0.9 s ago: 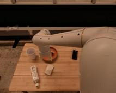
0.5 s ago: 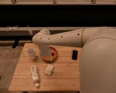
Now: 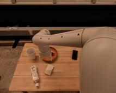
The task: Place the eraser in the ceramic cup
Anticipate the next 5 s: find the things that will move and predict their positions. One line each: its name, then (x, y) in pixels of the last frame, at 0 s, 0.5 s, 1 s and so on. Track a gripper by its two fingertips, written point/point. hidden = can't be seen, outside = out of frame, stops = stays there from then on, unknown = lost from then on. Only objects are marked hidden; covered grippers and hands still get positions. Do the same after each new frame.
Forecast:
robot's right gripper: (41, 61)/(52, 60) (41, 61)/(52, 60) (41, 61)/(52, 60) (44, 60)/(55, 59) (54, 55)/(63, 55) (63, 51)/(72, 52) (70, 50)/(78, 52) (70, 51)/(78, 53) (70, 51)/(79, 53) (71, 52)/(79, 54) (73, 53)/(75, 54)

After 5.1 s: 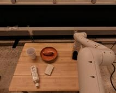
black eraser: (75, 55) (72, 54) (63, 51) (53, 47) (45, 47) (43, 47) (43, 47) (37, 44) (32, 43) (28, 45) (28, 47)
robot's right gripper: (73, 53)/(75, 53) (71, 52)/(72, 52) (60, 49)/(61, 49) (51, 45)/(52, 45) (41, 45)/(42, 45) (41, 45)/(41, 45) (40, 45)/(40, 45) (34, 41)/(34, 41) (28, 42)/(29, 42) (24, 44)/(26, 42) (22, 47)/(28, 43)

